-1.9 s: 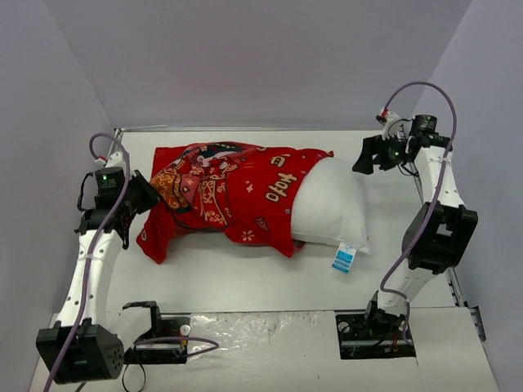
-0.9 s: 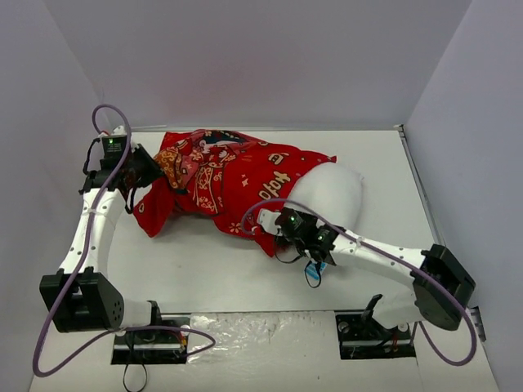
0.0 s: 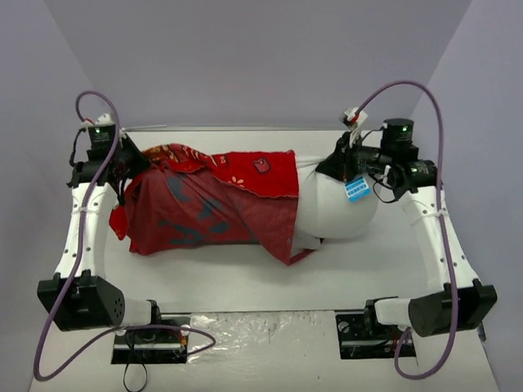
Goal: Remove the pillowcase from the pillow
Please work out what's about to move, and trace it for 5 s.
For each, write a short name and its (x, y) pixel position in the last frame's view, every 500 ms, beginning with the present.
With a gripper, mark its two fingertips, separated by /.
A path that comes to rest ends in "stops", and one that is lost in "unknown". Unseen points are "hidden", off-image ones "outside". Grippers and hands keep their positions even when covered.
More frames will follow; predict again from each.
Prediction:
red patterned pillowcase: (211, 200) (232, 195) (242, 196) (243, 193) (243, 191) (250, 184) (252, 180) (252, 175) (230, 179) (215, 182) (214, 181)
white pillow: (276, 198) (288, 198) (296, 204) (295, 199) (294, 197) (299, 184) (298, 177) (296, 173) (282, 177) (272, 180) (267, 180)
left gripper: (151, 163)/(150, 166) (159, 162)/(158, 165) (130, 109)/(153, 139) (201, 184)/(206, 218) (223, 215)/(244, 246) (222, 207)/(256, 234) (230, 196)/(253, 219) (228, 189)/(236, 196) (197, 178)/(200, 181) (177, 171)/(180, 174) (175, 169)/(178, 171)
right gripper: (315, 168)/(318, 171) (341, 163)/(344, 166) (352, 156)/(364, 163) (341, 200)/(367, 208) (330, 213)/(356, 225) (347, 186)/(359, 194) (354, 177)/(359, 180) (353, 172)/(356, 175) (339, 161)/(356, 169) (324, 191)/(354, 193) (314, 188)/(332, 191)

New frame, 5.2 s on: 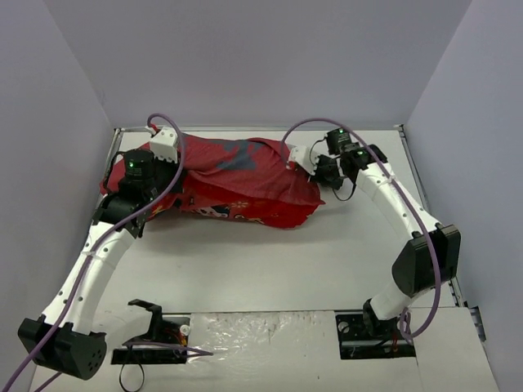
red patterned pillowcase: (214, 180) (239, 173) (220, 182) (215, 185) (216, 185) (220, 185) (233, 175) (242, 171) (244, 171) (243, 172) (186, 193)
white pillow: (266, 180) (320, 164) (324, 177) (319, 175) (313, 177) (309, 191) (313, 184) (315, 178) (316, 176) (318, 177) (307, 188)
left gripper: (175, 168)/(178, 171) (159, 147)/(160, 150) (138, 154)/(140, 157) (144, 151)/(146, 154) (162, 144)/(164, 147) (178, 140)/(180, 143) (180, 146)/(188, 150) (186, 155)/(211, 173) (208, 152)/(232, 187) (208, 163)/(211, 166) (141, 167)/(144, 170)
right gripper: (311, 180)/(322, 185) (390, 134)/(392, 137) (393, 154)/(396, 158) (379, 147)/(388, 156) (349, 149)/(368, 160) (296, 198)/(326, 201) (304, 176)/(319, 180) (313, 165)/(319, 166) (316, 158)/(319, 160) (320, 148)/(322, 150) (331, 110)/(335, 113)

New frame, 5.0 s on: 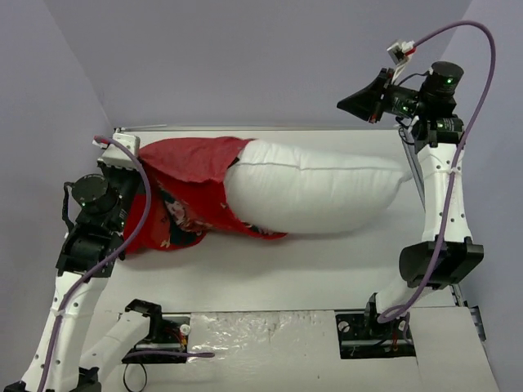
red patterned pillowcase: (186, 193) (180, 198) (197, 176) (212, 162) (205, 166) (205, 166) (205, 166) (205, 166) (205, 165) (205, 163) (202, 169)
white pillow: (309, 187) (290, 204) (277, 179) (273, 155) stops
left gripper: (139, 169)/(142, 171) (164, 147)/(167, 150) (180, 91)/(187, 125) (173, 152)/(194, 166) (200, 201)/(228, 205) (254, 185)/(276, 218) (248, 188)/(267, 207) (236, 179)/(252, 198) (236, 176)/(247, 191) (241, 177)/(246, 183) (226, 180)/(230, 183)
right gripper: (337, 105)/(338, 107) (270, 169)/(294, 176) (273, 191)/(297, 196) (285, 170)/(307, 188) (283, 191)/(310, 201) (309, 186)/(336, 193) (311, 189)/(338, 194) (311, 198)/(338, 197) (306, 196)/(333, 195) (306, 189)/(333, 192) (296, 186)/(323, 188)

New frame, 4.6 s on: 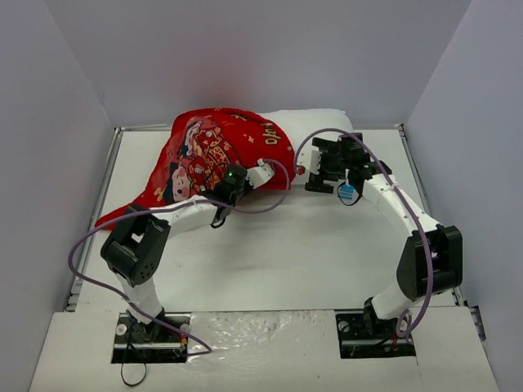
red patterned pillowcase: (204, 162) (202, 170) (199, 179) (197, 185) (196, 190) (189, 198) (180, 206) (175, 202) (171, 197) (170, 201) (170, 205)
white pillow: (270, 151) (272, 153) (274, 155) (279, 158) (292, 165) (305, 172) (322, 179) (336, 168) (346, 133) (344, 154) (317, 202)
left gripper: (241, 176)/(244, 180) (225, 181)/(228, 184) (208, 185)/(212, 188) (193, 183)/(196, 185) (174, 171)/(177, 173) (156, 163)/(159, 166) (146, 158)/(149, 160) (135, 145)/(138, 147) (133, 137)/(136, 139) (147, 147)/(151, 149) (166, 140)/(185, 171)
right gripper: (306, 189)/(333, 192) (295, 186)/(322, 188) (285, 183)/(311, 183) (289, 171)/(310, 172) (320, 160)/(329, 161) (354, 160)/(357, 162) (379, 170)/(382, 173) (393, 155)/(396, 158) (397, 108)/(400, 111) (370, 147)/(372, 150) (333, 187)/(350, 202)

